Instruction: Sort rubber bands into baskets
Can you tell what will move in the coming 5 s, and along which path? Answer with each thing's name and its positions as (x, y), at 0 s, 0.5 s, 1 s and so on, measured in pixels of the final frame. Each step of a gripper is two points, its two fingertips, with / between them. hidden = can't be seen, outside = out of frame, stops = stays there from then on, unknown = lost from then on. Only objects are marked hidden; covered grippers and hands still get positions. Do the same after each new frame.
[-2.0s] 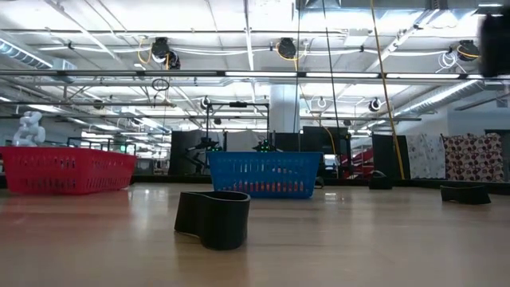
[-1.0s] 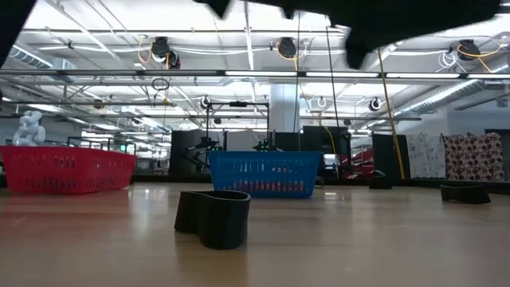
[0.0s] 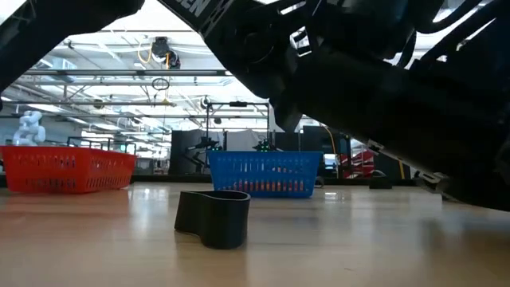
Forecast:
robot's left gripper: outside outside outside (247, 36)/(246, 35) outside outside outside outside (226, 15)/outside (291, 19)/outside (271, 2)/outside
robot's right gripper: outside outside outside outside outside (400, 101)/(400, 101) (366, 115)/(366, 115) (344, 124)/(344, 124) (374, 155)/(374, 155) (377, 173)/(381, 172) (375, 192)/(377, 192)

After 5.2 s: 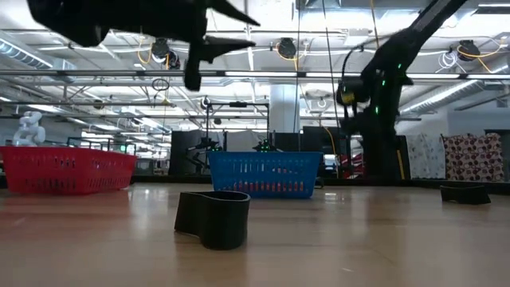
black rubber band: (380, 177) (318, 50) (296, 1) (282, 1) (269, 1) (257, 5) (207, 17) (8, 58) hidden hidden hidden
robot's left gripper: (257, 37)/(260, 19) (262, 37)/(267, 20) (274, 9)/outside (274, 8)/outside (276, 14)/outside (277, 9)/(277, 8) (248, 10)/(248, 10) outside outside outside outside
robot's right gripper: (369, 177)/(370, 177) (311, 52)/(311, 52) outside outside outside outside outside/(292, 27) (304, 8)/(304, 45) (294, 13)/(295, 47) (300, 5)/(300, 41) (303, 1)/(303, 38)

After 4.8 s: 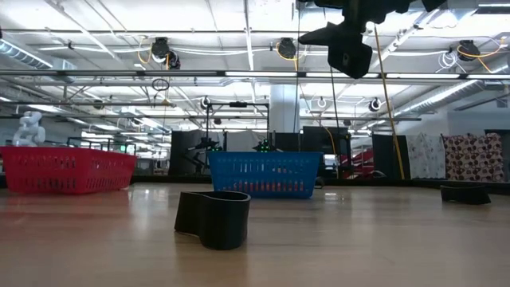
black rubber band: (465, 195) (465, 195) (465, 195) (465, 195) (465, 195) (432, 157) (389, 109) (351, 65) (333, 49) (326, 54) (258, 76)
robot's left gripper: outside outside (150, 50)/(123, 21) (236, 79)/(241, 62) (248, 67)/(254, 51) (248, 64)/(254, 46) (282, 70)/(288, 47) (314, 96)/(321, 66) (325, 58)/(327, 26) (325, 49)/(325, 47) (313, 58)/(313, 57)
robot's right gripper: (301, 3)/(301, 40) outside/(306, 35) outside/(321, 19) (397, 111)/(413, 125) (451, 176)/(469, 179) (468, 197)/(479, 199) (415, 156)/(415, 156) (353, 66)/(353, 66) (336, 52)/(336, 52) (332, 50)/(333, 53) (395, 27)/(394, 55)

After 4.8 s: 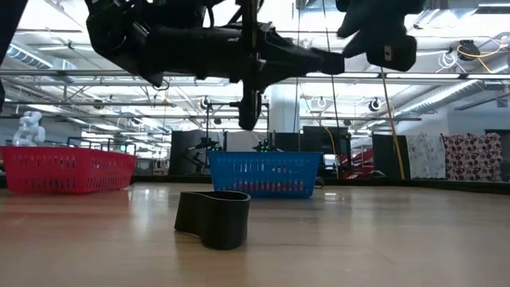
black rubber band: (326, 62) (155, 97) (18, 91) hidden hidden hidden hidden hidden hidden hidden hidden
black rubber band: hidden hidden hidden hidden hidden hidden hidden hidden hidden (367, 4) (335, 8)
robot's left gripper: (324, 60)/(324, 60) (205, 52)/(205, 51) outside outside outside outside outside outside outside outside (309, 4)/outside
robot's right gripper: (340, 41)/(344, 56) outside outside outside outside outside outside outside outside (409, 4)/(409, 4) (328, 11)/(328, 11)

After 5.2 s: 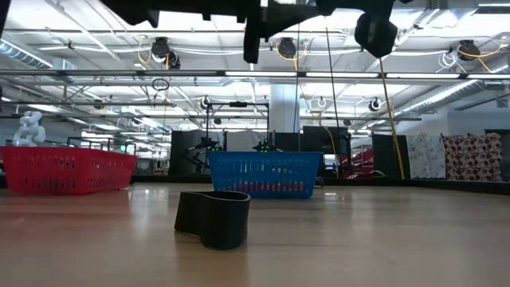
black rubber band: (327, 2) (327, 4) (291, 16) (129, 34) (4, 41) hidden hidden hidden hidden hidden hidden
black rubber band: (315, 183) (315, 183) (315, 183) (315, 183) (315, 183) (315, 183) (315, 183) (316, 178) (308, 139) (290, 47) hidden
robot's left gripper: (323, 8)/outside (325, 4)/outside (313, 6)/(314, 5) (144, 56)/(144, 56) outside outside outside outside outside (191, 53)/(194, 34) outside
robot's right gripper: (322, 4)/(322, 4) (321, 3)/(321, 4) (324, 2)/(324, 27) (323, 110)/(331, 120) (318, 160)/(326, 163) (313, 180)/(320, 180) (310, 182)/(315, 182) (316, 185)/(316, 185) (300, 143)/(300, 143) (282, 64)/(282, 64) outside

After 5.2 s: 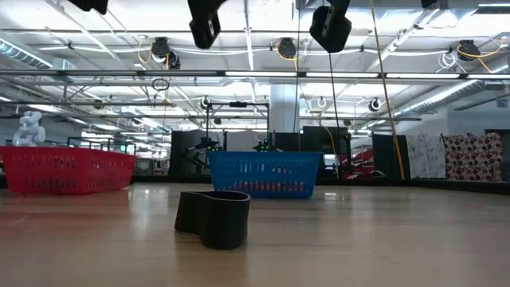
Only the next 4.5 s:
black rubber band: hidden hidden hidden (277, 11) (178, 36) (40, 54) hidden hidden hidden hidden
black rubber band: (212, 220) (212, 220) (212, 220) (212, 220) (212, 220) (212, 220) (212, 220) (215, 173) (219, 95) (224, 16)
robot's left gripper: outside outside outside outside (209, 21)/(209, 21) outside outside outside outside outside
robot's right gripper: outside outside outside outside/(278, 22) outside/(279, 34) (268, 39)/(263, 75) (208, 68)/(193, 99) (214, 220)/(197, 213) (226, 205)/(226, 206) (208, 13)/(208, 13)

